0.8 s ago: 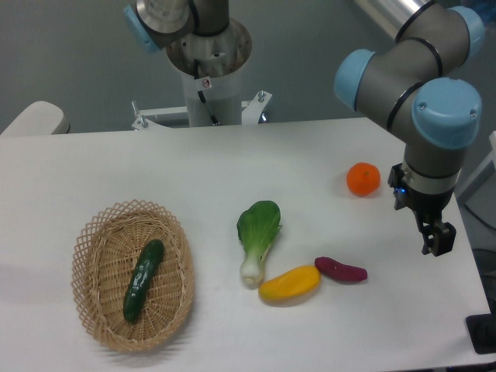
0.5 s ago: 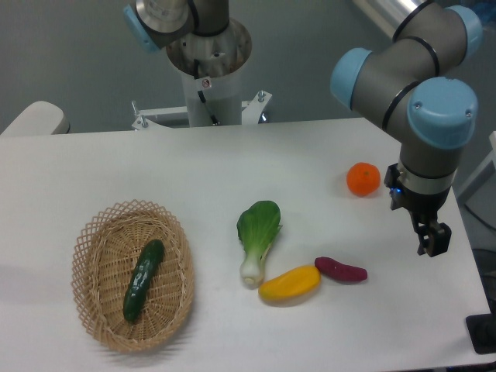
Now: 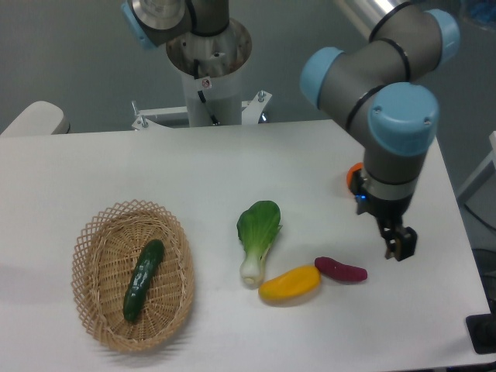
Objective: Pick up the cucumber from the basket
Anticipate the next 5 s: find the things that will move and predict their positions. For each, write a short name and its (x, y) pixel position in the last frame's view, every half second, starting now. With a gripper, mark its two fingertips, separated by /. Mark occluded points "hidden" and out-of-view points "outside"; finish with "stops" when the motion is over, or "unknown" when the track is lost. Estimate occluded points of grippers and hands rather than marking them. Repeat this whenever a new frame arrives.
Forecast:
green cucumber: (143, 281) (143, 281) (143, 281) (143, 281) (143, 281) (142, 281) (145, 284) (176, 293) (219, 296) (302, 273) (340, 266)
gripper: (393, 257)/(367, 216) (326, 259)/(285, 231) (237, 260)/(192, 245) (190, 270)/(148, 255) (166, 272)/(129, 256) (158, 271)/(130, 258) (146, 271)/(142, 269) (152, 281)/(148, 278) (223, 285)/(219, 282) (317, 263)/(313, 260) (359, 256)/(356, 252)

